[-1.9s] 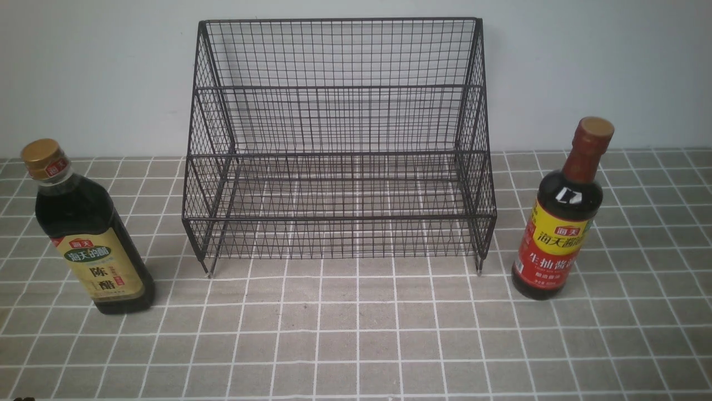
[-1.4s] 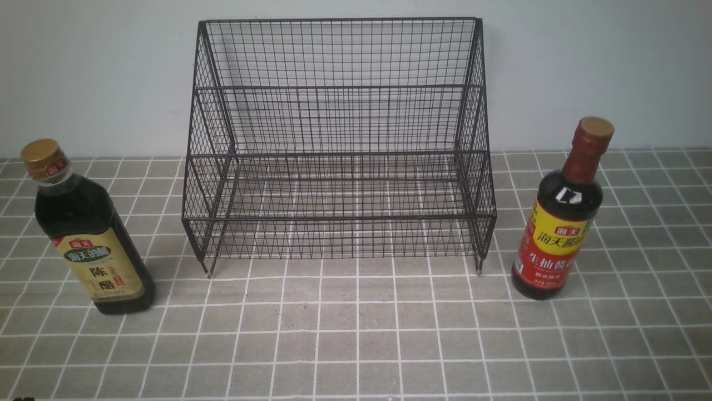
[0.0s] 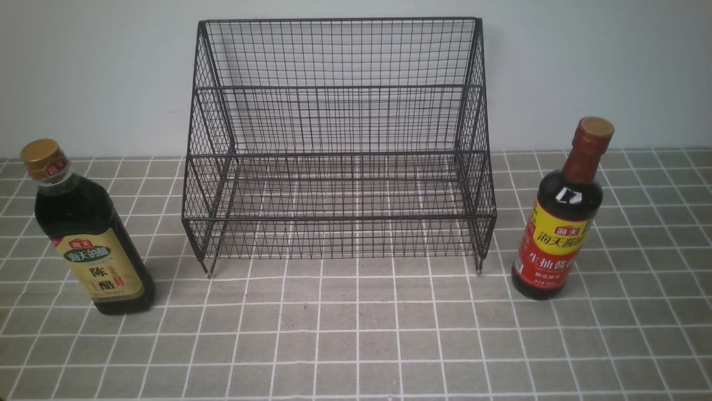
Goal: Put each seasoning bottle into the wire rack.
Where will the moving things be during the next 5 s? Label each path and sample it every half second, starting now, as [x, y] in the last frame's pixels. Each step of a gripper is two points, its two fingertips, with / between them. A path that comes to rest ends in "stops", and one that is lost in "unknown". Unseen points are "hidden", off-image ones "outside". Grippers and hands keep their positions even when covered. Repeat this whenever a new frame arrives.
soy sauce bottle with red and yellow label: [562, 214] [562, 214] [562, 214] [563, 205] [567, 57] [458, 28] [415, 86] [409, 121] [406, 126] [396, 126] [393, 126]
robot's left gripper: outside outside outside outside outside outside outside outside outside [7, 336]/[9, 336] outside
robot's right gripper: outside [702, 178]/outside [582, 145]/[634, 134] [567, 162]/[589, 152] outside outside [420, 7]/outside [406, 76]/[423, 66] [408, 79]/[426, 69] [431, 72]/[460, 56] [670, 19]/[671, 19]

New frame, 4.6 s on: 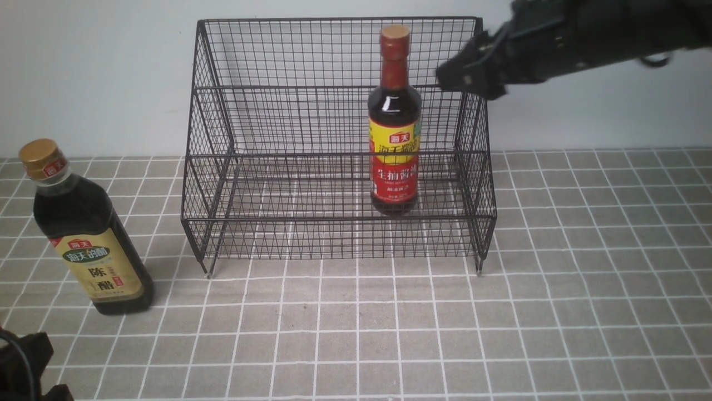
vinegar bottle with beige label: [89, 231] [89, 231] [89, 231] [89, 231] [78, 173] [67, 116] [122, 96] [221, 126] [234, 144] [245, 158] [247, 159]
robot's left gripper: [12, 344]/[14, 344] outside outside outside/[56, 157] [25, 141]/[62, 138] outside outside outside [214, 36]/[245, 39] [209, 49]/[247, 51] [180, 26]/[236, 27]
robot's right gripper: [446, 75]/[474, 60] outside outside outside outside outside outside outside outside outside outside

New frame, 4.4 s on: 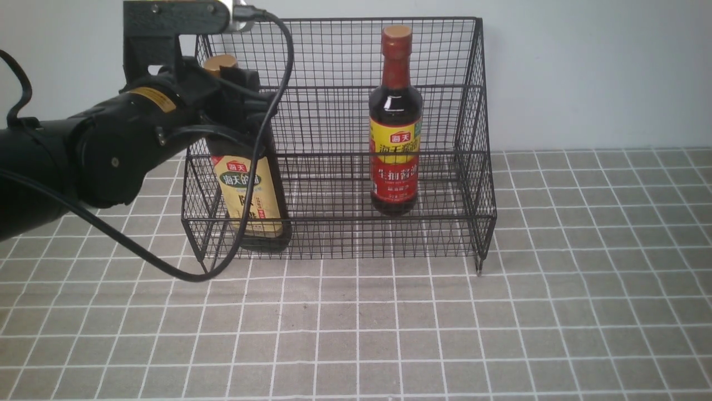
robot's left gripper: [210, 44]/[242, 44] [191, 37]/[245, 39] [168, 82]/[205, 86] [110, 245]/[110, 245] [56, 320]/[56, 320] [51, 319]/[51, 319] outside outside stops

